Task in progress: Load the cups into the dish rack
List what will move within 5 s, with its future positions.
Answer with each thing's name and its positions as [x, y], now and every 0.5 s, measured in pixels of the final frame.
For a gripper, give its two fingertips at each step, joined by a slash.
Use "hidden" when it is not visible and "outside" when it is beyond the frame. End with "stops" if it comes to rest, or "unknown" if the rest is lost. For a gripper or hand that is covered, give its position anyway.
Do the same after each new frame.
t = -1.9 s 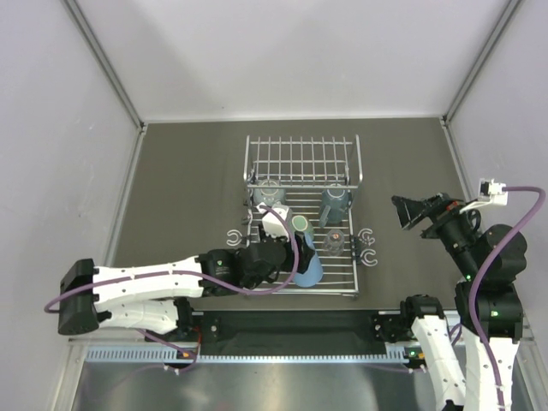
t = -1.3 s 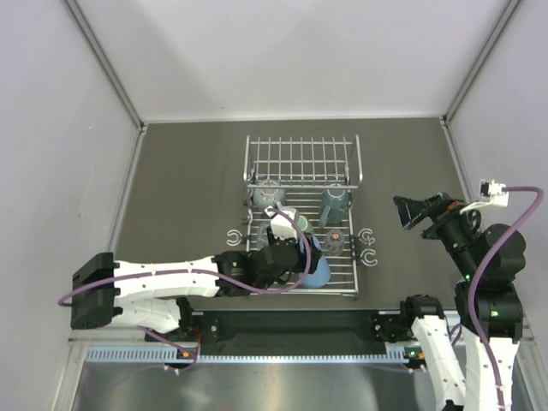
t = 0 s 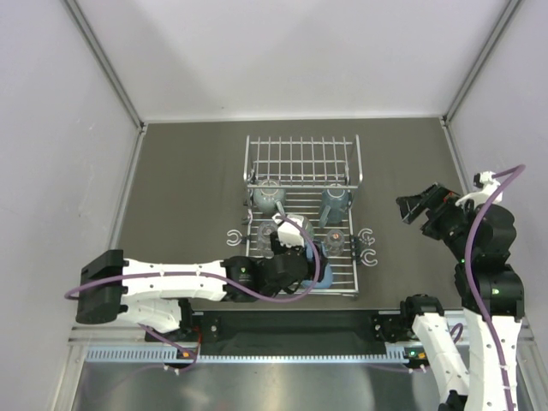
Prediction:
large clear tumbler: hidden hidden hidden [474, 283] [474, 283] [474, 283] hidden hidden [432, 223] [392, 183] [349, 192]
robot's left gripper: [300, 252]/[325, 258] [294, 257]/[323, 265] [290, 254]/[319, 261] [280, 249]/[307, 256] [275, 247]/[302, 254] [276, 248]/[303, 256] [272, 246]/[298, 253] [274, 248]/[300, 255] [278, 246]/[304, 254] [285, 241]/[308, 252] [309, 222]/[325, 242]
robot's right gripper: [400, 198]/[428, 210] [399, 199]/[426, 212] [419, 205]/[444, 230] [466, 228]/[486, 261] [484, 249]/[500, 282] [481, 250]/[494, 279] [472, 261]/[479, 277] [466, 264]/[466, 264] [437, 209]/[437, 210] [406, 171]/[406, 171] [367, 201]/[367, 200]

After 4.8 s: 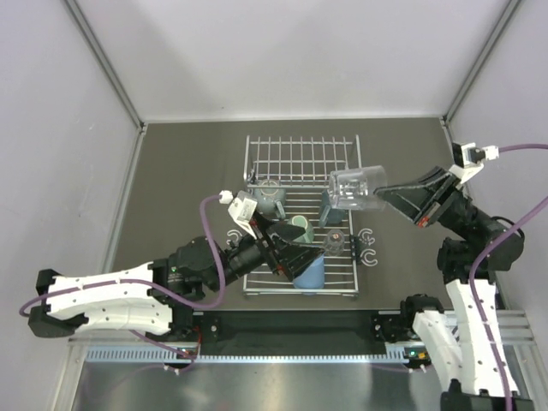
large clear tumbler: [358, 188] [330, 201] [317, 202] [310, 207] [303, 214] [266, 231] [268, 251] [270, 262] [272, 262] [273, 264] [274, 268]
robot's left gripper: [305, 230]/[323, 246] [307, 209]/[322, 230] [298, 206]/[314, 225] [288, 201]/[302, 215] [283, 206]/[298, 214] [244, 228]/[264, 231] [254, 250]/[278, 255] [255, 254]/[278, 260] [254, 253]/[277, 258] [255, 255]/[277, 260] [258, 256]/[281, 262]
robot's right gripper: [376, 188]/[376, 188] [349, 204]/[349, 203] [337, 204]/[337, 204] [327, 209]/[327, 209] [322, 213]/[318, 200] [331, 202]/[346, 194] [335, 205]/[355, 199] stops

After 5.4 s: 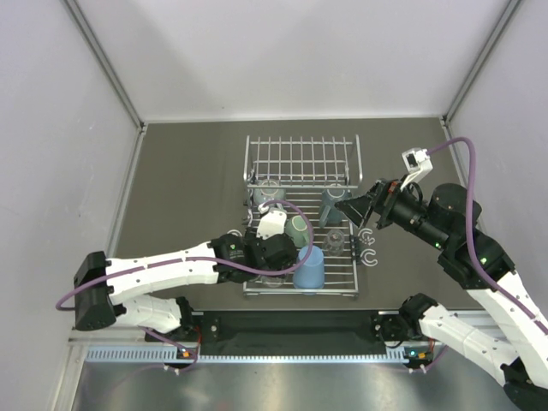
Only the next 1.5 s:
robot's left gripper: [259, 257]/[281, 263] [260, 257]/[282, 263] [254, 254]/[285, 262] [246, 245]/[274, 249]
robot's right gripper: [336, 203]/[357, 197] [336, 203]/[357, 197] [333, 202]/[355, 197] [340, 210]/[366, 209]

